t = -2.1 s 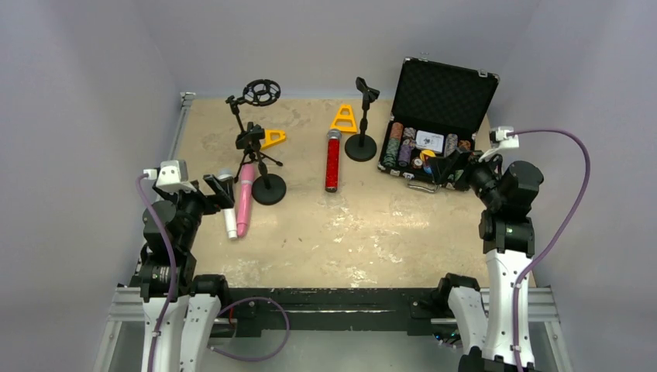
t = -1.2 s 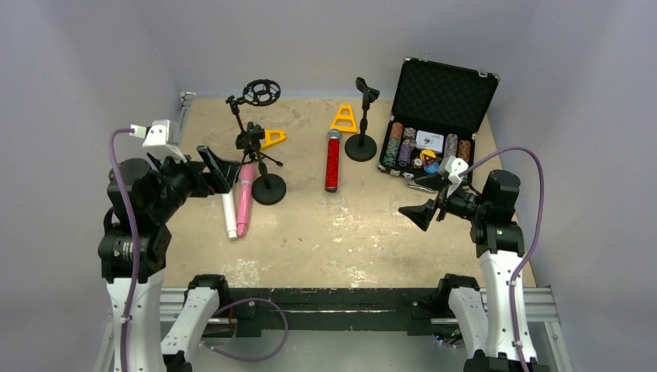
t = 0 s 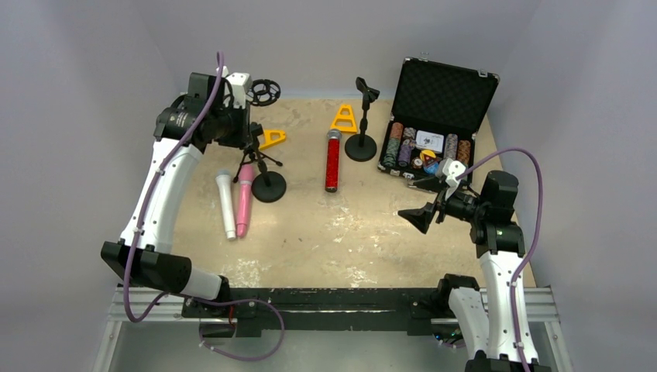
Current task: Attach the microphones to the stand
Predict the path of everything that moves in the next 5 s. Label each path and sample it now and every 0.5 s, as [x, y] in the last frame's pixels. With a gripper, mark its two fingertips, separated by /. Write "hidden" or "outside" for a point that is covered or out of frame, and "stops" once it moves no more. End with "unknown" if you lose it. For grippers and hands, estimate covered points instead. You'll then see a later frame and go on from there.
black round-base microphone stand: [264, 166] [305, 186] [341, 207] [354, 214] stops
robot's left gripper: [246, 139]/[252, 140] [282, 150]/[287, 153] [338, 170]/[342, 175] [358, 174]/[363, 181] [340, 160]/[359, 184] [272, 164]/[299, 183] [258, 193]/[288, 197] [236, 198]/[266, 194] [223, 203]/[251, 192] [232, 209]/[250, 202] [240, 209]/[256, 203]

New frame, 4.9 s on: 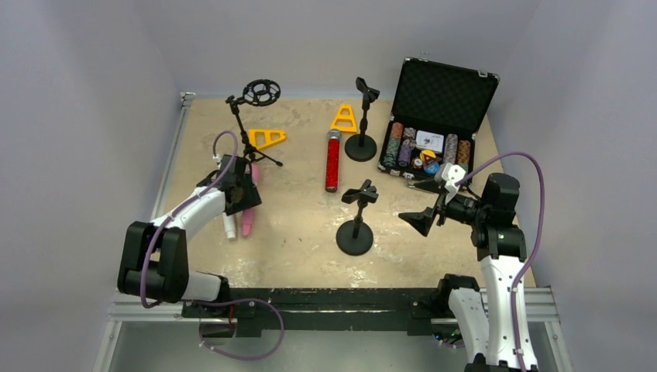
pink microphone: [249, 200] [256, 201] [274, 215] [287, 226] stops
robot's left gripper: [239, 209]/[256, 203] [251, 212]/[261, 210] [268, 226]/[278, 225] [281, 238]/[291, 239] [283, 238]/[294, 239] [284, 227]/[302, 230] [285, 218]/[304, 221] [289, 213]/[308, 218] [290, 214]/[304, 218] [290, 216]/[301, 219] [288, 216]/[299, 219]

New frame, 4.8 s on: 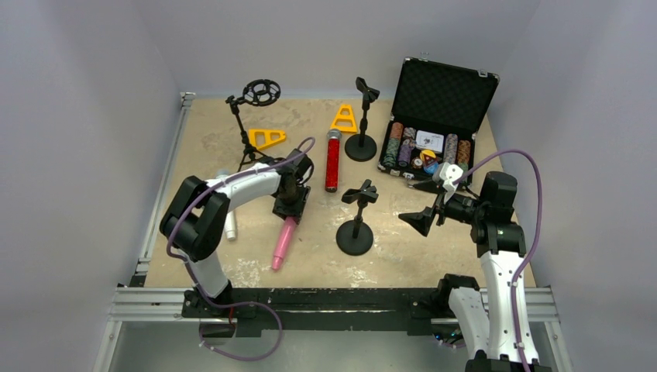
pink microphone: [287, 231] [287, 220] [281, 210] [276, 214] [275, 220] [276, 221] [289, 214] [313, 202] [337, 190] [348, 189] [350, 190]
robot's left gripper: [287, 219]/[298, 222] [288, 207]/[300, 210] [283, 193]/[294, 199] [279, 202]/[287, 213] [279, 208]/[286, 220] [281, 208]/[287, 221] [282, 208]/[288, 221] [313, 187]/[317, 200] [345, 177]/[348, 191] [360, 178]/[363, 192] [359, 178]/[362, 192]
robot's right gripper: [399, 214]/[414, 185] [399, 214]/[414, 185] [399, 215]/[413, 186] [401, 222]/[411, 188] [392, 214]/[391, 176] [370, 208]/[362, 173] [364, 200]/[361, 187] [365, 200]/[362, 190] [365, 201]/[362, 189] [365, 202]/[362, 189] [369, 217]/[361, 186]

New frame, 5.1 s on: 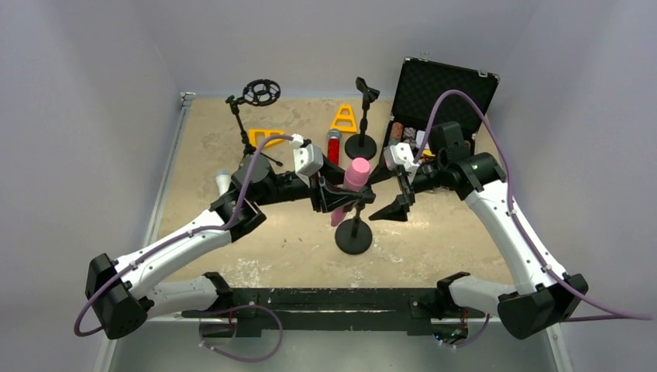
black round-base microphone stand: [355, 219] [359, 224] [359, 224] [359, 224] [359, 224] [359, 224] [360, 225] [363, 228] [416, 207] [458, 194] [479, 197]
pink microphone: [350, 190] [356, 186] [356, 186] [356, 186] [356, 186] [356, 186] [357, 188] [360, 189] [421, 156] [471, 137] [497, 140]
robot's left gripper: [358, 177]/[362, 193] [341, 164]/[353, 198] [317, 180]/[329, 216] [300, 198]/[310, 235] [285, 206]/[298, 240] stops
robot's right gripper: [369, 217]/[362, 186] [379, 220]/[374, 186] [387, 217]/[388, 181] [385, 231]/[385, 196] [383, 233]/[382, 198] [371, 229]/[368, 202] [362, 226]/[358, 211] [360, 219]/[359, 215] [408, 186]/[408, 182] [469, 182]/[471, 180] [482, 182]/[484, 180]

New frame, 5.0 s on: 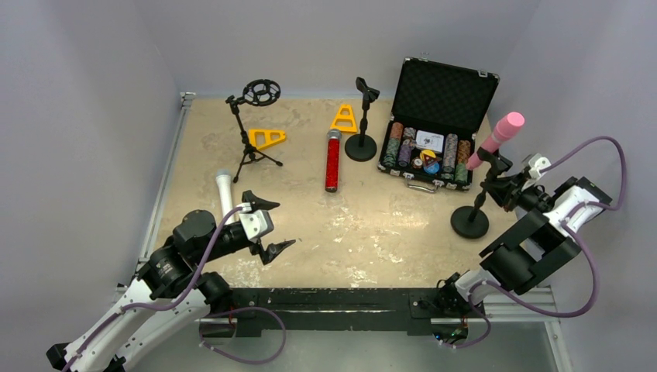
pink microphone: [496, 140] [510, 150] [513, 152] stops
robot's left gripper: [281, 205]/[295, 239] [281, 205]/[295, 238] [280, 205]/[295, 239] [279, 204]/[294, 239] [278, 205]/[293, 239] [279, 205]/[293, 240] [279, 205]/[294, 240] [277, 202]/[293, 235] [272, 197]/[291, 227] stops
robot's right gripper: [482, 182]/[484, 180] [478, 189]/[488, 181] [477, 201]/[499, 184] [478, 220]/[503, 203] [461, 242]/[486, 222] [455, 253]/[478, 231] [421, 251]/[432, 220] [388, 239]/[394, 207] [383, 213]/[396, 183] [379, 204]/[390, 174] [383, 210]/[395, 181]

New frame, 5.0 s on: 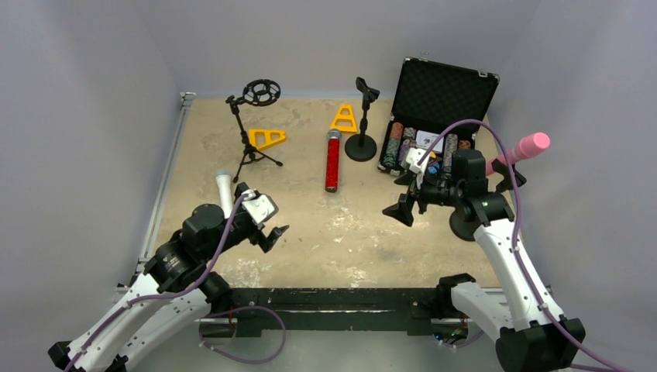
robot's left gripper: [267, 196]/[288, 224] [267, 196]/[288, 224] [267, 196]/[288, 224] [267, 196]/[288, 224] [267, 196]/[288, 224] [267, 196]/[288, 224] [267, 196]/[288, 224] [267, 196]/[288, 224] [261, 173]/[289, 195] [240, 113]/[274, 123] [232, 136]/[260, 140]

